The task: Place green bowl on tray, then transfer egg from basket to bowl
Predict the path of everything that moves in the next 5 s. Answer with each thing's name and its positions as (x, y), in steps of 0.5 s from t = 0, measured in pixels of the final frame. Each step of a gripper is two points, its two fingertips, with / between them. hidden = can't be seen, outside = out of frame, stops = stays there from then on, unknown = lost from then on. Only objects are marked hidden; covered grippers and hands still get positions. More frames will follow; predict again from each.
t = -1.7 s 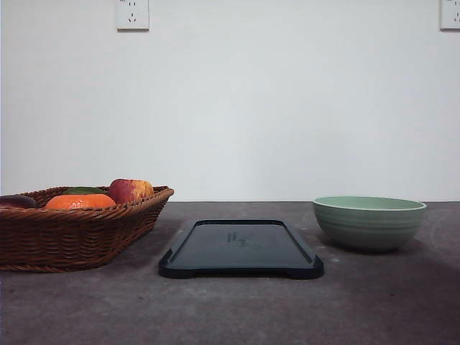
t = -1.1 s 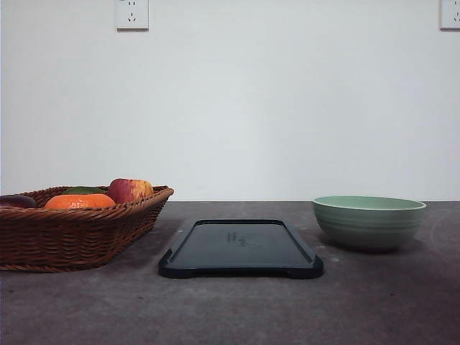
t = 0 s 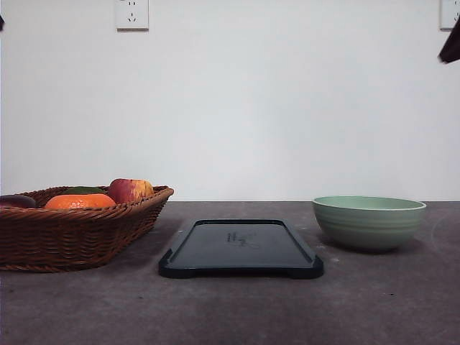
green bowl: (369, 224) (369, 224) (369, 224) (369, 224) (369, 224) (353, 185) (284, 133) (235, 168) (234, 213) (230, 218) (230, 218)
robot's left gripper: outside outside/(20, 63) outside/(22, 61) stops
robot's right gripper: (441, 58)/(442, 58) (406, 94)/(429, 105) (418, 107)/(447, 119) (406, 158)/(434, 165) (409, 212)/(420, 214) (418, 183)/(418, 183) (304, 104)/(304, 104) (270, 167)/(270, 167) (265, 205)/(274, 207) (260, 159)/(276, 163) (262, 114)/(277, 118)

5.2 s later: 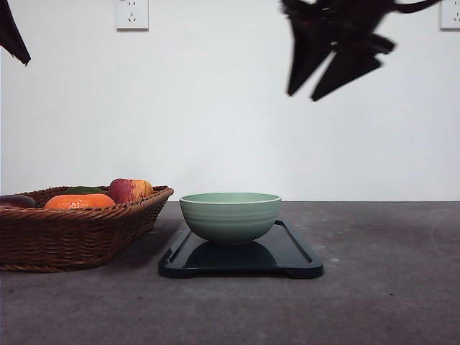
brown egg: hidden hidden hidden hidden hidden hidden hidden hidden (109, 141) (192, 117) (234, 158)
robot's left gripper: outside/(23, 59) (19, 76)/(49, 56) (64, 127)/(94, 117) (72, 191)/(100, 189) (77, 210)/(104, 208) (77, 219)/(104, 218) (78, 229)/(101, 228) (83, 223)/(92, 222) (102, 160)/(111, 159) (211, 104)/(219, 100) (245, 165)/(253, 164)
robot's right gripper: (290, 97)/(306, 101) (376, 117)/(393, 120) (378, 121)/(395, 123) (377, 120)/(395, 122) (375, 117)/(392, 119) stops

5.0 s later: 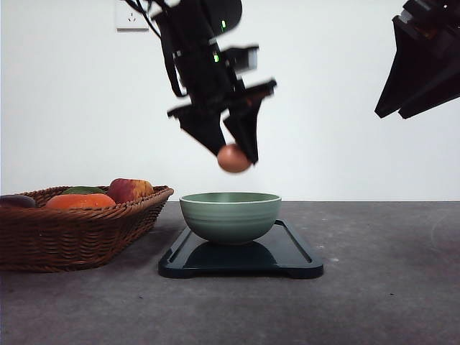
robot's left gripper: (245, 165)/(253, 164) (236, 222)/(245, 223) (237, 231)/(245, 231) (229, 221)/(249, 222) (237, 141)/(252, 134) (161, 92)/(175, 85) (66, 108)/(83, 98) (47, 134)/(49, 133) (49, 133)/(49, 133) outside outside
robot's right gripper: (374, 116)/(391, 118) (374, 116)/(391, 118) (374, 116)/(391, 118) (374, 116)/(391, 118) (375, 117)/(392, 119) (377, 120)/(395, 122) (377, 120)/(395, 122) (386, 122)/(387, 122) stops

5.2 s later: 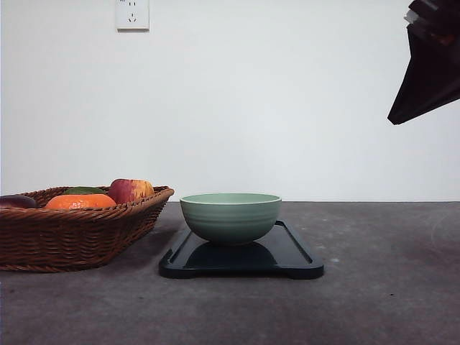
robot's right gripper: (385, 123)/(386, 123) (378, 114)/(379, 115) (413, 87)/(414, 87) outside outside stops

